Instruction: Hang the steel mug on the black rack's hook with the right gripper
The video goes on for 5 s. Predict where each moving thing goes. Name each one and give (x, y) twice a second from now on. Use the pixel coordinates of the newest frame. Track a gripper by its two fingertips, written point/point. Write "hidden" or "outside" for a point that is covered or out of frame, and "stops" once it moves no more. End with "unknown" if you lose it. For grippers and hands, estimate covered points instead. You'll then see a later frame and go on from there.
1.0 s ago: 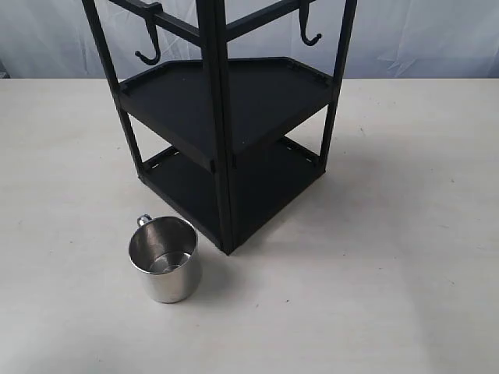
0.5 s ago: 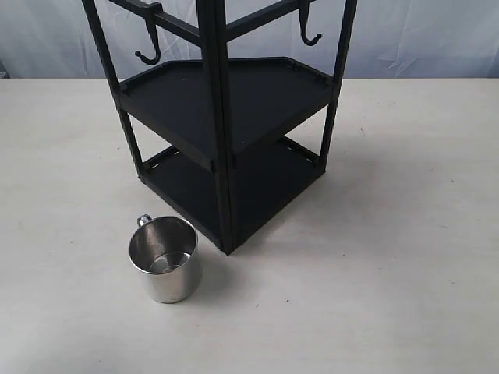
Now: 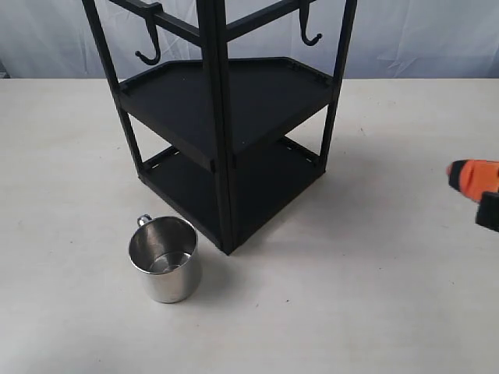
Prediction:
steel mug: (165, 259) (165, 259) (165, 259) (165, 259) (158, 216) (148, 144) (137, 89) (146, 102) (157, 108) stops
robot's right gripper: (452, 176)/(453, 176) (281, 284)/(282, 284) (103, 309)/(125, 257) (115, 276)/(134, 244) (138, 292)/(146, 282) (12, 235)/(20, 228) (87, 103)/(96, 100) (115, 132)/(120, 130) (94, 159)/(143, 135) (88, 156)/(142, 134) (109, 140)/(166, 121)

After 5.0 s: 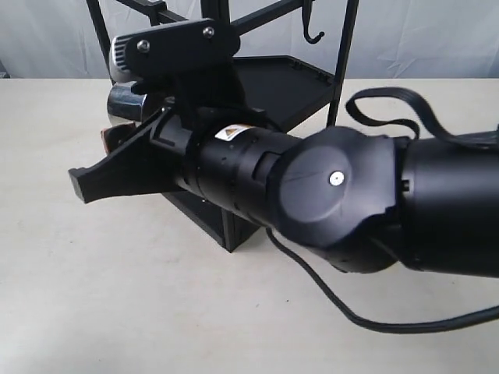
robot's right gripper: (109, 140)/(166, 121) (168, 143)/(211, 129) (192, 134)/(193, 134) (299, 123)/(299, 123) outside outside outside outside outside outside outside

